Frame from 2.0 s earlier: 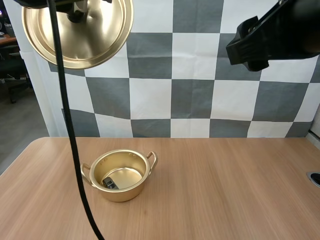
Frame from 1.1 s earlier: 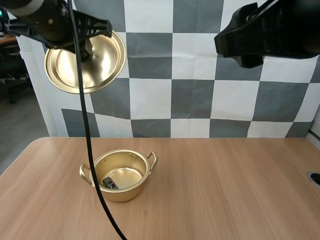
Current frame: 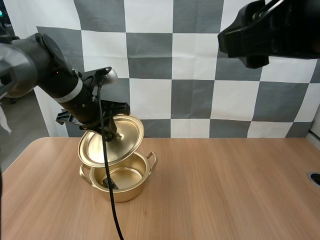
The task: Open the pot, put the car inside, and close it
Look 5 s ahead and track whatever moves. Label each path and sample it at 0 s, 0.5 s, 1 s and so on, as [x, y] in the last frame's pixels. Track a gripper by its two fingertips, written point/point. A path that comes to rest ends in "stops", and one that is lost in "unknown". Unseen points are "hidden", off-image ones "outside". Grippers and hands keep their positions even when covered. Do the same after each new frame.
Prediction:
gold pot lid with black knob: [111, 140] [112, 146] [115, 161] [119, 166] [117, 167] [116, 171] [114, 172] stops
gold two-handled pot: [119, 175] [119, 175] [119, 175] [118, 175] [118, 175] [113, 175] stops
robot's left gripper: [105, 132]/[115, 131] [107, 139]/[116, 138] [110, 154]/[119, 153] [114, 159]/[123, 157] [112, 159]/[121, 157] [113, 163]/[121, 162] [109, 164]/[121, 162] [105, 164]/[125, 161] [109, 162]/[130, 160] [108, 156]/[130, 154] [106, 132]/[128, 131]
robot's right gripper: [220, 41]/[266, 26] [220, 40]/[266, 26] [219, 40]/[266, 26] [219, 40]/[266, 26] [216, 39]/[263, 26] stops

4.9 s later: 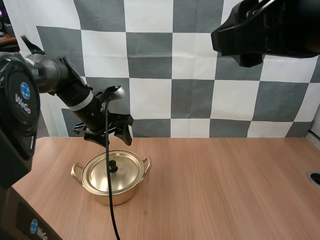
robot's left gripper: [109, 146]/[130, 143] [93, 66]/[120, 66] [96, 31]/[133, 28] [73, 63]/[118, 70] [67, 94]/[113, 104] [72, 122]/[80, 123] [78, 131]/[79, 131] [74, 134]/[74, 134] [85, 139]/[85, 139] [85, 147]/[86, 147] [91, 153]/[91, 153]
robot's right gripper: [214, 39]/[260, 25] [214, 39]/[261, 25] [223, 40]/[270, 25] [229, 44]/[278, 32] [250, 80]/[313, 66] [227, 135]/[273, 127] [218, 147]/[256, 137] [249, 143]/[249, 143] [242, 171]/[242, 171] [237, 142]/[237, 142] [236, 141]/[236, 141]

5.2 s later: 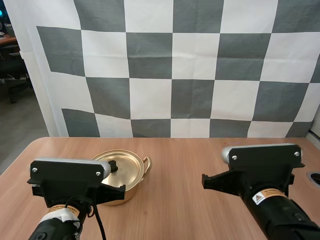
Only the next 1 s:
robot's right gripper: [232, 160]/[232, 160] [230, 170]/[230, 170] [233, 162]/[233, 162]

